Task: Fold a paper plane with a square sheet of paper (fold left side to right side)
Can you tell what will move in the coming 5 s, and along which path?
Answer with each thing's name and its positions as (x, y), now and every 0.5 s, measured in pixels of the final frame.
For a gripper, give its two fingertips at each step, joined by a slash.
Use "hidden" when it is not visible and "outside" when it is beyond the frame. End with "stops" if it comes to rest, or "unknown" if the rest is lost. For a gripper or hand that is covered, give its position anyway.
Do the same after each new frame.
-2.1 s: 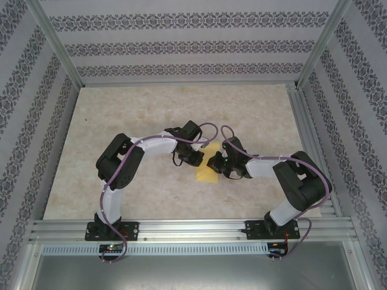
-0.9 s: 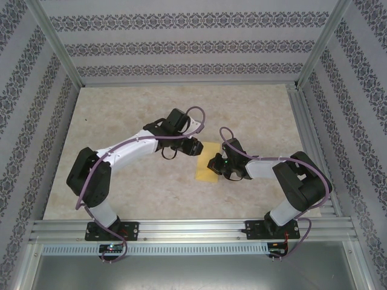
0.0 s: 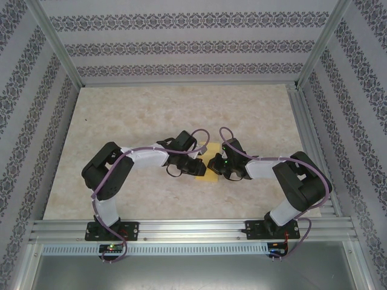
yellow paper sheet: (208, 162) (208, 162) (208, 162) (208, 162) (208, 162) (210, 162) (219, 159) (221, 161) stops
robot's right gripper: (208, 168)/(208, 168) (208, 168)/(208, 168) (208, 168)/(208, 168) (210, 163)/(210, 163) (203, 169)/(203, 169) (202, 169)/(202, 169) (212, 163)/(212, 163) (219, 162)/(219, 162) (214, 166)/(214, 166) stops

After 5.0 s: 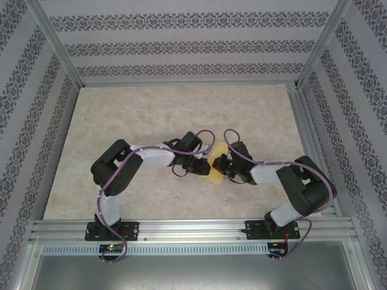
robot's right gripper: (213, 166)/(213, 166) (214, 167)/(214, 167) (213, 169)/(213, 169) (211, 171)/(211, 171) (211, 170)/(211, 170) (212, 170)/(212, 170) (222, 166)/(222, 166) (230, 165)/(230, 165) (222, 166)/(222, 166) (217, 163)/(217, 163) (217, 165)/(217, 165)

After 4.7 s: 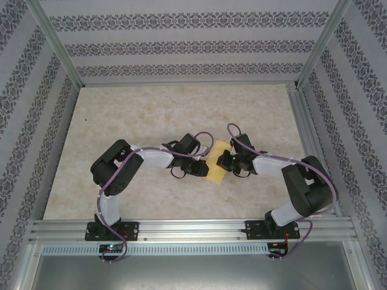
robot's left gripper: (205, 175)/(207, 175) (208, 169)/(211, 169) (212, 167)/(214, 167) (210, 172)/(212, 172) (206, 174)/(208, 174) (200, 176)/(202, 177) (192, 167)/(196, 168) (184, 159)/(195, 161) (182, 161)/(194, 162) (203, 156)/(212, 157) (210, 161)/(217, 162)
robot's right gripper: (218, 164)/(218, 164) (217, 165)/(217, 165) (217, 165)/(217, 165) (217, 165)/(217, 165) (217, 166)/(217, 166) (217, 166)/(217, 166) (219, 167)/(219, 167) (221, 164)/(222, 165) (228, 152)/(233, 154) (237, 160)/(243, 163) (239, 161)/(246, 165)

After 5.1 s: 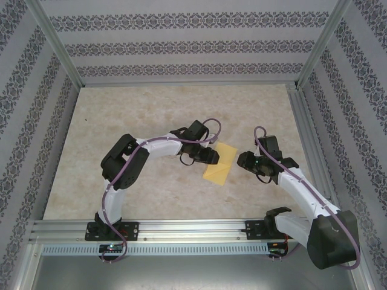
yellow paper sheet: (220, 163) (220, 163) (221, 163) (221, 163) (221, 163) (221, 163) (221, 163) (220, 163) (221, 161) (223, 148) (217, 128)
robot's left gripper: (210, 162)/(217, 163) (213, 163)/(214, 163) (213, 162)/(214, 162) (212, 162)/(213, 163) (211, 163)/(213, 163) (208, 161)/(212, 162) (206, 161)/(211, 162) (206, 161)/(212, 162) (193, 142)/(205, 144) (176, 138)/(190, 137) (187, 136)/(195, 134)
robot's right gripper: (239, 161)/(246, 165) (235, 162)/(241, 166) (228, 160)/(233, 165) (224, 160)/(228, 166) (221, 158)/(225, 163) (221, 159)/(224, 163) (219, 161)/(222, 164) (220, 161)/(221, 162) (221, 160)/(221, 160) (226, 146)/(226, 146) (222, 130)/(222, 130)

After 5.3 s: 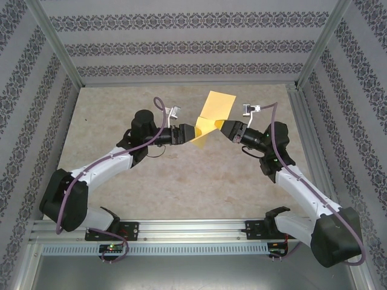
yellow paper sheet: (212, 118) (210, 120) (213, 121) (199, 128) (190, 140) (193, 156) stops
robot's left gripper: (195, 136)/(200, 133) (199, 132)/(201, 131) (199, 132)/(199, 132) (189, 140)/(190, 140) (187, 150)/(187, 151) (195, 165)/(200, 170) (189, 152)/(200, 157) (163, 154)/(178, 152) (169, 158)/(183, 153) (173, 162)/(187, 157) (181, 162)/(191, 157)
robot's right gripper: (215, 124)/(215, 124) (213, 124)/(213, 124) (215, 124)/(215, 125) (233, 136)/(236, 138) (256, 149)/(261, 152) (264, 153)/(270, 156) (255, 154)/(261, 157) (206, 150)/(211, 152) (197, 143)/(202, 145) stops

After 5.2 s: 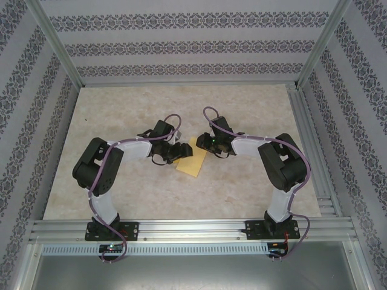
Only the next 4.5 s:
robot's left gripper: (182, 161)/(192, 156) (186, 157)/(194, 153) (189, 155)/(192, 154) (189, 158)/(189, 158) (192, 159)/(192, 158) (192, 158)/(192, 158) (192, 158)/(192, 158) (189, 160)/(193, 157) (180, 148)/(186, 146) (203, 154)/(205, 154)
robot's right gripper: (198, 144)/(202, 147) (198, 145)/(202, 147) (198, 146)/(202, 148) (203, 143)/(209, 144) (188, 177)/(197, 171) (183, 178)/(192, 170) (187, 176)/(191, 173) (189, 175)/(189, 175) (187, 179)/(187, 179) (191, 180)/(191, 180)

